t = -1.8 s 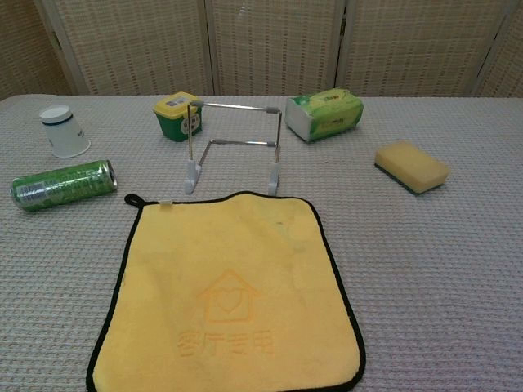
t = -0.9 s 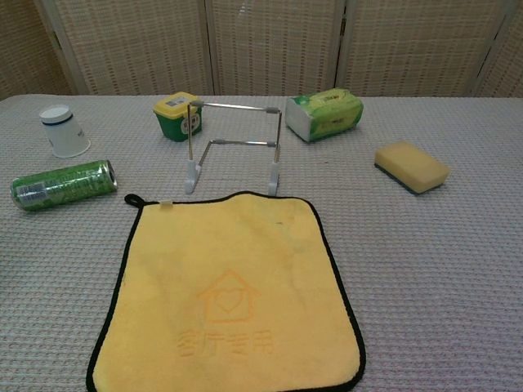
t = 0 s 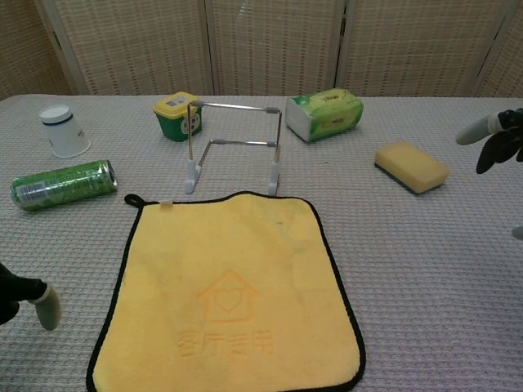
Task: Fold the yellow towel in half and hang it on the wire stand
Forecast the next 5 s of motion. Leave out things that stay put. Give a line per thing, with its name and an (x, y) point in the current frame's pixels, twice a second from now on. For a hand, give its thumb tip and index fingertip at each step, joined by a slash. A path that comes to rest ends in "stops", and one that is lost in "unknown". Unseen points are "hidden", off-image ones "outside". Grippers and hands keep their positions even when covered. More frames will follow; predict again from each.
yellow towel with dark backing: (227, 292) (227, 292) (227, 292) (227, 292) (227, 292) (228, 292) (228, 292) (228, 292) (228, 292) (227, 284) (225, 270)
left robot hand: (0, 390)/(51, 327) (61, 390)/(105, 363) (81, 390)/(119, 366) (96, 390)/(132, 366) (109, 383)/(134, 362) (114, 374)/(130, 358) (112, 368)/(127, 355) (110, 369)/(124, 355) (110, 372)/(125, 358) (113, 355)/(126, 340) (117, 314)/(128, 298)
right robot hand: (514, 233)/(458, 141) (476, 259)/(418, 176) (477, 264)/(421, 181) (482, 267)/(427, 184) (482, 266)/(428, 183) (440, 299)/(381, 221) (373, 363)/(311, 299) (347, 383)/(302, 338) (347, 390)/(312, 354) (334, 354)/(313, 331) (321, 304)/(309, 289)

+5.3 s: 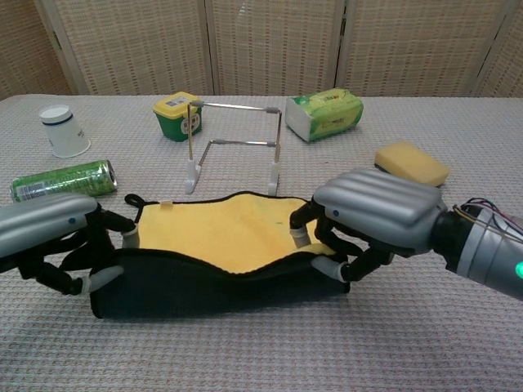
yellow towel with dark backing: (222, 256) (223, 249) (225, 244) (224, 240) (222, 237) stops
left robot hand: (121, 269)/(131, 251) (127, 241)/(136, 223) (141, 228)/(150, 211) (147, 219)/(159, 203) (144, 213)/(168, 198) (138, 212)/(168, 156) (130, 207)/(159, 141) (117, 199)/(145, 130) (109, 195)/(136, 126) (102, 196)/(129, 125) (101, 198)/(128, 128)
right robot hand: (314, 262)/(304, 247) (301, 241)/(293, 226) (296, 220)/(290, 206) (294, 211)/(288, 198) (287, 206)/(279, 194) (284, 201)/(278, 188) (284, 197)/(277, 183) (284, 196)/(270, 174) (297, 203)/(268, 158) (326, 226)/(302, 198) (329, 229)/(302, 204)

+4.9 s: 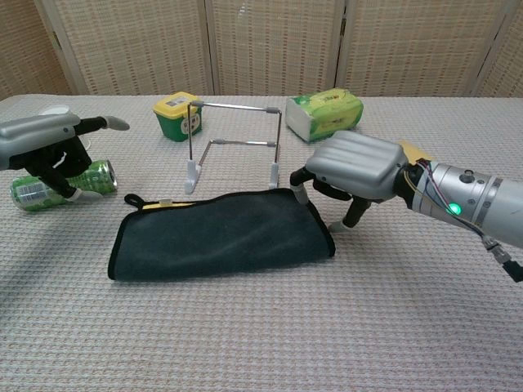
yellow towel with dark backing: (222, 234) (222, 234) (221, 234) (216, 222) (234, 136) (233, 100) (235, 96) (228, 100) (224, 105) (222, 116) (224, 136)
left robot hand: (101, 197)/(127, 127) (101, 201)/(128, 132) (99, 201)/(127, 133) (88, 195)/(114, 126) (76, 185)/(101, 111) (70, 186)/(95, 111) (61, 190)/(86, 116) (59, 193)/(83, 118) (52, 195)/(78, 122) (47, 195)/(73, 122) (36, 179)/(62, 104)
right robot hand: (328, 229)/(303, 202) (330, 233)/(295, 212) (324, 223)/(293, 208) (311, 181)/(287, 166) (293, 57)/(270, 26) (271, 2)/(253, 0) (260, 5)/(241, 0) (230, 11)/(222, 0) (226, 26)/(212, 7) (224, 33)/(204, 0) (249, 36)/(228, 0)

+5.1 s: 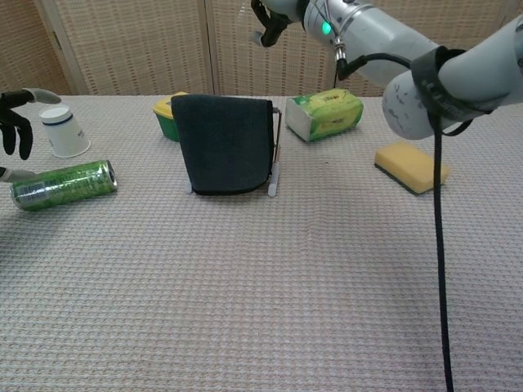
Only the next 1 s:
left robot hand: (34, 176)/(60, 100) (3, 168)/(21, 87) outside
right robot hand: (254, 37)/(233, 0) (349, 50)/(324, 5) outside

